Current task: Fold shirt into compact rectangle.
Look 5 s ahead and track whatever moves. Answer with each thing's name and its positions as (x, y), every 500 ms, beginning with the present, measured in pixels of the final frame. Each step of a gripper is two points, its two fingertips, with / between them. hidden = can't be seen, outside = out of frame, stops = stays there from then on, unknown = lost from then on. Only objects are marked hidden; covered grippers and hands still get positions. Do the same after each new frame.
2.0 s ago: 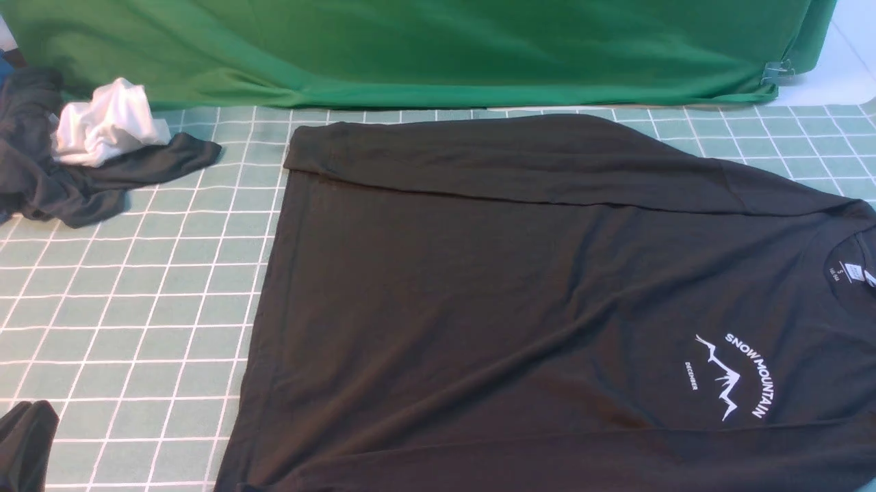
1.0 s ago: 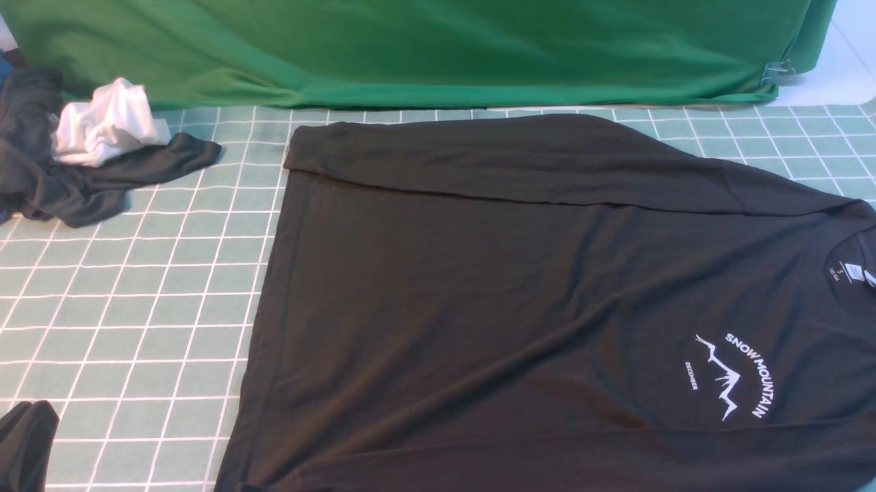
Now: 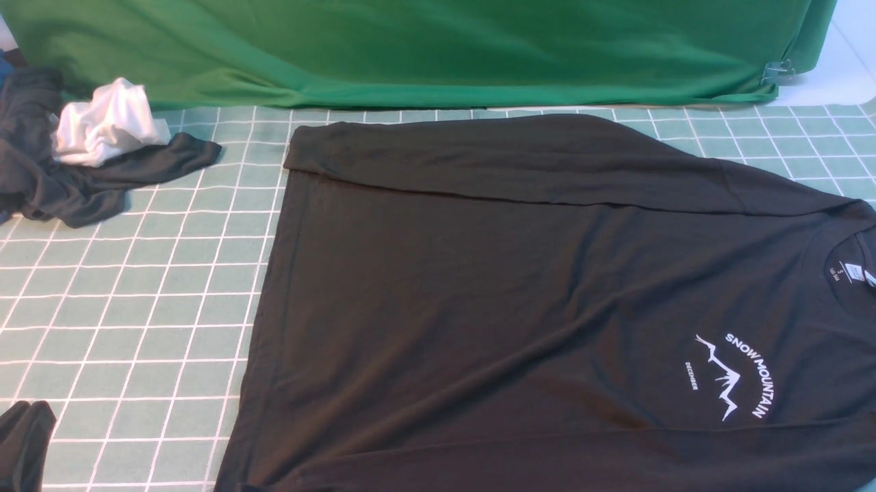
robot's left gripper: (32, 415)/(35, 415) (93, 406)/(92, 405) outside (208, 444)/(217, 441) (210, 490)/(257, 488) outside outside (296, 306)/(298, 306) (290, 266)/(292, 266) (274, 211)/(291, 209) (278, 145)/(310, 134)

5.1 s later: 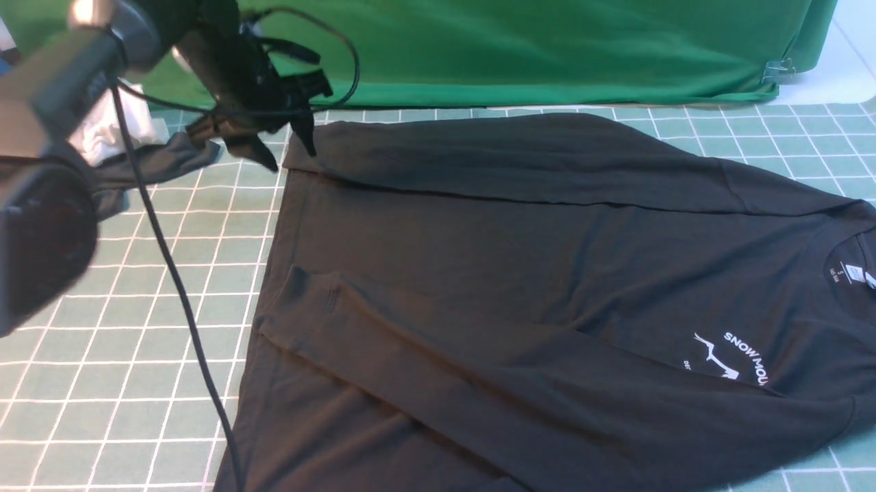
robot's left gripper: (280, 165)/(310, 153) (346, 183)/(370, 167) (324, 168)/(349, 154) (252, 137)/(281, 129) (274, 161)/(302, 152) (284, 155)/(286, 155) (269, 140)/(278, 138) (263, 150)/(289, 145) (272, 144)/(274, 144) (272, 125)/(274, 125) (276, 128)/(278, 128)

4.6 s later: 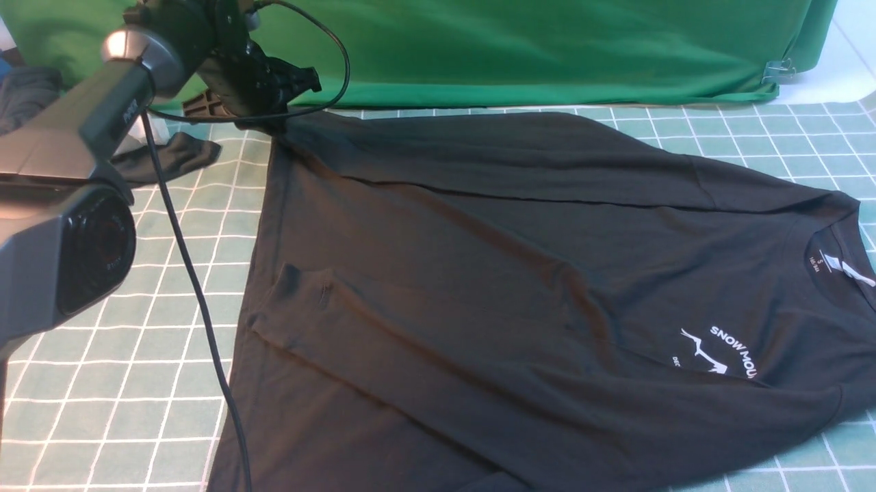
robot's left gripper: (275, 125)/(277, 125) (274, 130)/(279, 129) (275, 150)/(292, 145) (297, 174)/(314, 168) (295, 167)/(320, 155) (312, 151)/(313, 150) (306, 141)/(307, 141) (286, 186)/(305, 173) (309, 162)/(329, 140) (305, 169)/(309, 164) (309, 143)/(310, 142)

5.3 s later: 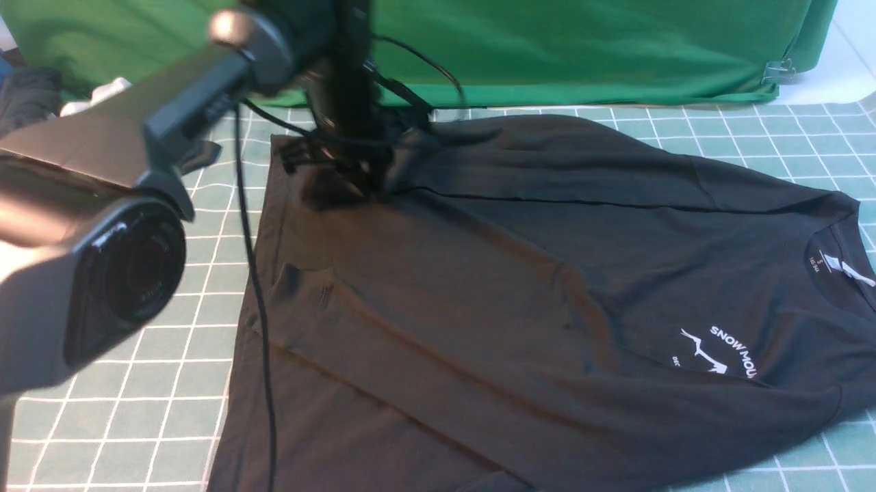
black long-sleeve shirt: (542, 314) (542, 317) (541, 320) (541, 321) (541, 321) (541, 321) (541, 321) (541, 321) (541, 321) (543, 323) (557, 335)
robot's left gripper: (368, 187)/(369, 187) (337, 189)/(338, 189) (309, 316)/(311, 316) (251, 239)/(295, 240) outside outside outside (208, 491)/(210, 491) (208, 491)/(210, 491) (208, 491)/(210, 491) outside
robot's right gripper: outside outside outside outside outside outside outside (696, 489)/(723, 419) outside/(710, 421) (697, 464)/(701, 441) outside

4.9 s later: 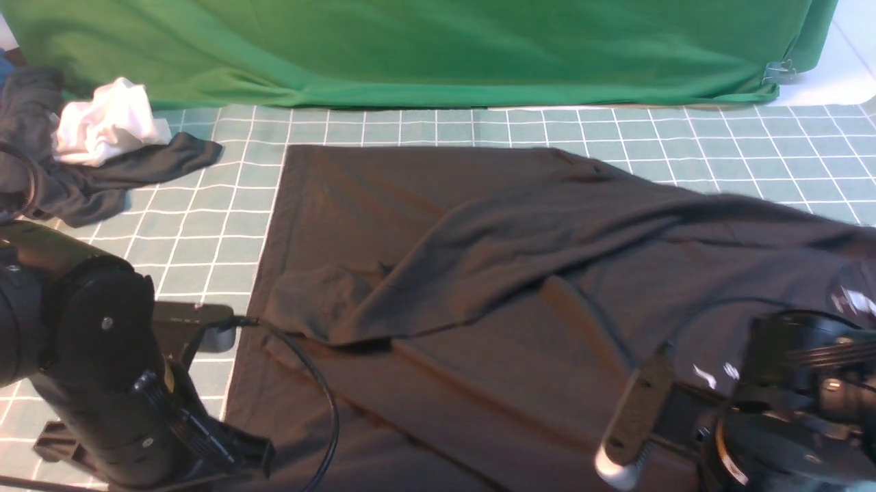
black long-sleeve shirt: (556, 333) (567, 342) (560, 295) (556, 257) (556, 249) stops
robot's left gripper: outside (215, 424)/(217, 424) (271, 241)/(273, 241) (286, 155)/(287, 155) (294, 166)/(298, 165) (260, 37)/(301, 23) (282, 77)/(320, 66) (297, 91)/(332, 80) (295, 94)/(331, 83) (292, 103)/(328, 93) (295, 103)/(331, 93)
robot's right gripper: outside (753, 486)/(755, 482) (712, 309)/(715, 306) (659, 208)/(663, 206) (617, 195)/(643, 177) (655, 76)/(661, 73) (575, 207)/(600, 188) (589, 171)/(592, 169) (685, 135)/(712, 122) (822, 192)/(827, 190) (853, 354)/outside

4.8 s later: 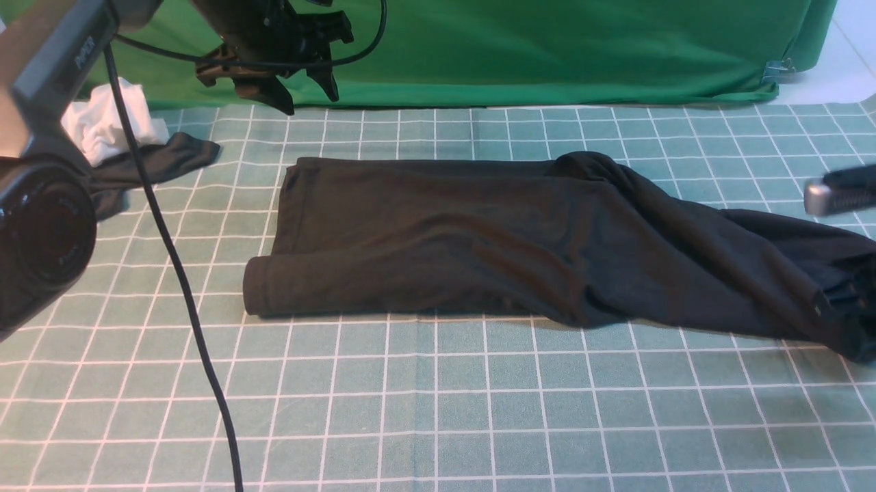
black long-sleeve shirt: (558, 246) (558, 246) (562, 245) (564, 245) (567, 246) (583, 246) (586, 246) (586, 246) (584, 246) (583, 246) (579, 254)
robot's left gripper: (294, 103)/(330, 93) (296, 103)/(332, 93) (298, 111)/(334, 102) (307, 100)/(343, 90) (296, 94)/(332, 85) (284, 94)/(321, 85) (284, 94)/(321, 85) (306, 136)/(319, 133) (275, 287)/(281, 286) (277, 298)/(324, 285) (325, 312)/(340, 306)
robot's right gripper: (854, 345)/outside (858, 343)/(867, 341) outside outside (864, 252)/(865, 252) outside outside outside outside outside outside

